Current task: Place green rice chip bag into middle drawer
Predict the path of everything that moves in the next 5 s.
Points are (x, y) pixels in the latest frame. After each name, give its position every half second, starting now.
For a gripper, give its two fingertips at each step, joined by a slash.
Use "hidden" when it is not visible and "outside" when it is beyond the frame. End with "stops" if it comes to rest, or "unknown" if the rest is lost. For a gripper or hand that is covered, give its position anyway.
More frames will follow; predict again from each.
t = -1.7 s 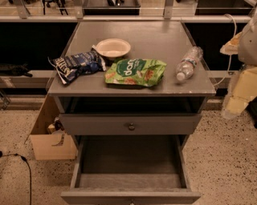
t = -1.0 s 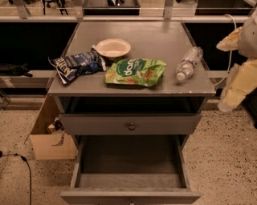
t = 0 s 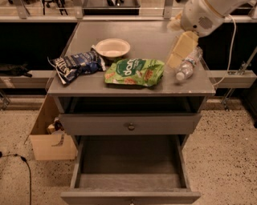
green rice chip bag: (135, 72) (135, 72) (135, 72) (135, 72) (135, 72) (135, 70) (135, 69) (135, 69) (136, 67) (141, 57) (151, 34)
robot gripper: (168, 71)/(167, 26) (152, 68)/(160, 32) (144, 72)/(156, 41) (142, 77)/(154, 51) (142, 77)/(151, 57) (143, 75)/(146, 66) (143, 74)/(145, 70) (143, 74)/(145, 70) (145, 71)/(145, 67) (150, 62)/(150, 58) (161, 42)/(162, 37)

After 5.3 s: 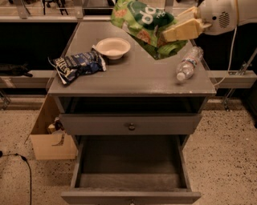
green rice chip bag: (148, 28) (150, 34) (151, 52) (162, 87) (173, 121) (169, 128) (159, 150) (152, 159) (147, 160) (141, 161) (139, 163)
robot gripper: (159, 37)/(159, 32) (161, 42)/(162, 37) (163, 59)/(164, 53) (175, 96)/(175, 90) (187, 133)/(187, 126) (182, 139)/(183, 133) (171, 161)/(172, 155) (163, 169)/(164, 163) (156, 169)/(157, 164) (149, 169)/(150, 164) (147, 171)/(147, 166)

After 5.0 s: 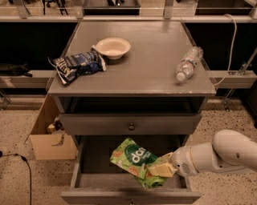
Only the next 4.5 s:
green rice chip bag: (139, 163) (141, 163) (143, 163) (139, 161) (136, 163) (135, 163) (136, 163) (135, 158) (136, 158) (137, 162)
robot gripper: (147, 171)/(147, 166) (147, 170)/(148, 166) (149, 169)/(149, 165) (145, 166)/(145, 162) (142, 168)/(143, 164) (140, 168)/(140, 164) (141, 168)/(141, 164) (139, 163)/(140, 159) (140, 163)/(140, 159) (139, 164)/(141, 155)

